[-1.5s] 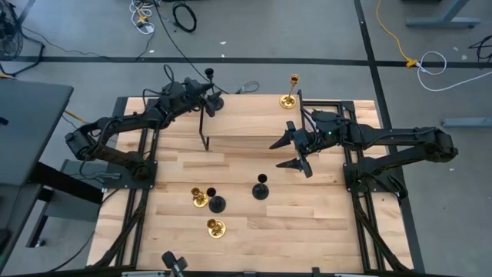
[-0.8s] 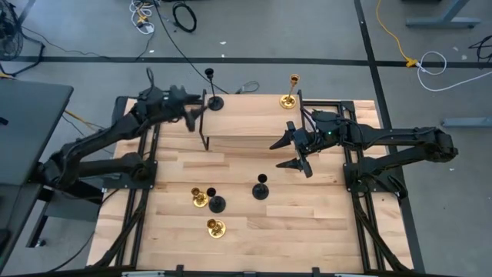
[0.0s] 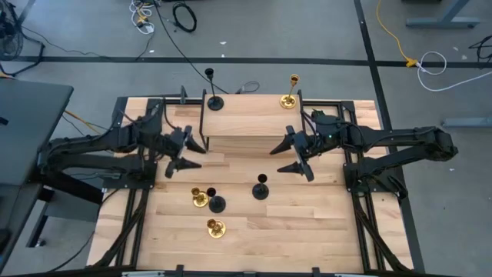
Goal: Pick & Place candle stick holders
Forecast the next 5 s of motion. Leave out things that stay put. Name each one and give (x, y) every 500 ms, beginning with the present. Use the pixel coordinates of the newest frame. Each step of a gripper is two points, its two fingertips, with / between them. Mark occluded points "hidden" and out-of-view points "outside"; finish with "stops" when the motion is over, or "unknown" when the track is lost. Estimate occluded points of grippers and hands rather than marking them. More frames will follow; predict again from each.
black candlestick holder: (215, 200) (215, 200) (215, 200) (215, 200) (215, 200) (215, 200) (215, 200) (216, 199) (217, 195) (212, 174) (206, 148)
robot's left gripper: (207, 154)/(203, 166) (203, 172)/(200, 184) (207, 187)/(204, 199) (212, 191)/(211, 204) (217, 191)/(217, 203) (217, 191)/(218, 201) (218, 196)/(218, 197) (219, 194)/(219, 196) (219, 192)/(220, 193) (209, 169)/(209, 170) (198, 132)/(198, 133)

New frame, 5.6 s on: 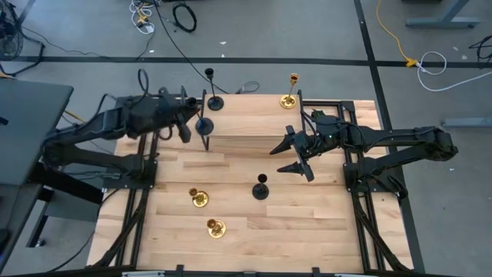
black candlestick holder: (199, 116) (208, 105) (210, 102) stops
robot's left gripper: (200, 106)/(201, 107) (209, 94)/(210, 95) (211, 90)/(212, 90) (214, 91)/(215, 92) (215, 92)/(215, 93) (215, 93)/(215, 93) (214, 92)/(215, 94) (212, 91)/(214, 94) (212, 92)/(215, 97) (209, 91)/(213, 97) (200, 109)/(202, 117)

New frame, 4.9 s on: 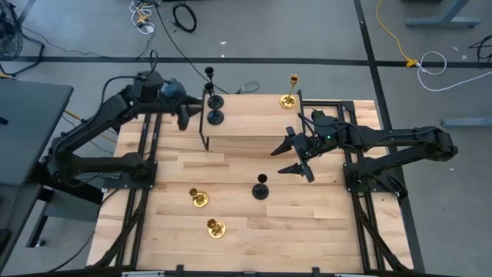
black candlestick holder: (261, 187) (261, 187) (261, 187) (261, 187) (261, 187) (261, 187) (261, 187) (260, 188) (257, 189) (239, 172) (217, 145)
robot's left gripper: (201, 102)/(204, 109) (209, 148)/(208, 157) (228, 176)/(227, 187) (247, 179)/(247, 189) (254, 177)/(255, 187) (263, 175)/(265, 184) (266, 176)/(268, 185) (267, 181)/(268, 182) (265, 182)/(265, 183) (246, 162)/(246, 164) (220, 135)/(221, 136)
robot's right gripper: (277, 172)/(271, 156) (277, 172)/(271, 156) (278, 173)/(272, 157) (281, 181)/(274, 165) stops

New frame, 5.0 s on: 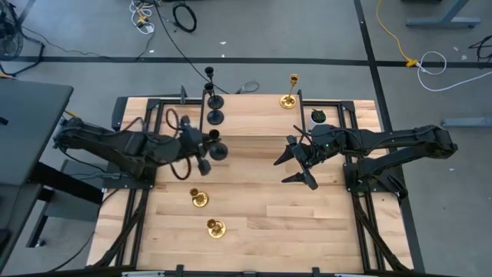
black candlestick holder: (217, 145) (213, 132) (212, 124) (211, 121) (210, 120) (212, 122) (213, 123) (213, 123) (212, 121) stops
robot's left gripper: (220, 135)/(221, 136) (215, 118)/(216, 119) (215, 111)/(216, 112) (217, 108)/(217, 109) (217, 106)/(218, 107) (219, 106)/(219, 107) (218, 108)/(219, 108) (216, 107)/(216, 108) (215, 104)/(215, 105) (215, 104)/(216, 106) (213, 106)/(215, 109)

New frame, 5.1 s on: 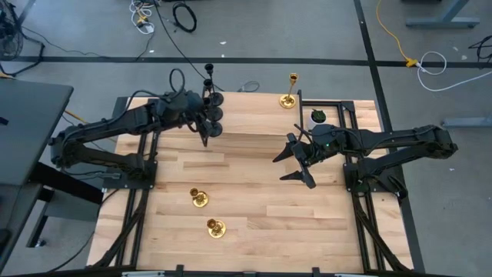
gold candlestick holder: (199, 198) (199, 198) (199, 198) (199, 198) (199, 198) (199, 198) (199, 198) (199, 198) (199, 198) (199, 195) (211, 177)
robot's left gripper: (213, 106)/(215, 109) (211, 106)/(215, 111) (200, 111)/(205, 120) (198, 146)/(198, 156) (190, 172)/(190, 182) (185, 193)/(186, 204) (190, 198)/(194, 208) (197, 192)/(203, 199) (201, 191)/(203, 194) (203, 191)/(203, 191) (207, 182)/(207, 182)
robot's right gripper: (279, 179)/(274, 163) (279, 179)/(274, 163) (279, 179)/(274, 163) (279, 179)/(274, 163) (279, 179)/(273, 163) (278, 179)/(273, 163) (278, 179)/(272, 163) (278, 179)/(272, 163) (278, 179)/(272, 163) (276, 174)/(272, 157) (274, 170)/(272, 153)

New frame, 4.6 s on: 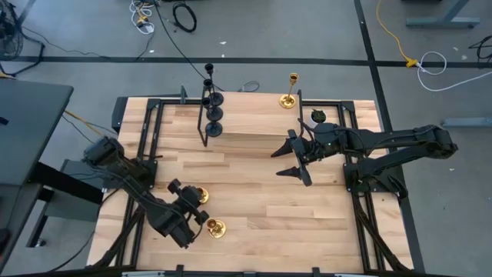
gold candlestick holder: (199, 195) (212, 174) (226, 154) (245, 144) (260, 147) (265, 148) (265, 148) (265, 147) (268, 141) (279, 123) (289, 96)
robot's left gripper: (203, 191)/(203, 191) (209, 178)/(209, 178) (230, 147)/(230, 147) (252, 142)/(252, 142) (265, 143)/(265, 143) (270, 144)/(270, 144) (270, 144)/(270, 144) (270, 143)/(270, 144) (268, 139)/(268, 143) (251, 138)/(252, 146) (248, 144)/(249, 152)
robot's right gripper: (276, 174)/(272, 157) (274, 169)/(272, 153) (273, 169)/(271, 152) (269, 157)/(269, 140) (269, 155)/(270, 138) (259, 157)/(260, 140) (256, 154)/(257, 144) (257, 149)/(257, 149) (259, 145)/(259, 144) (273, 121)/(273, 121) (281, 95)/(281, 95)

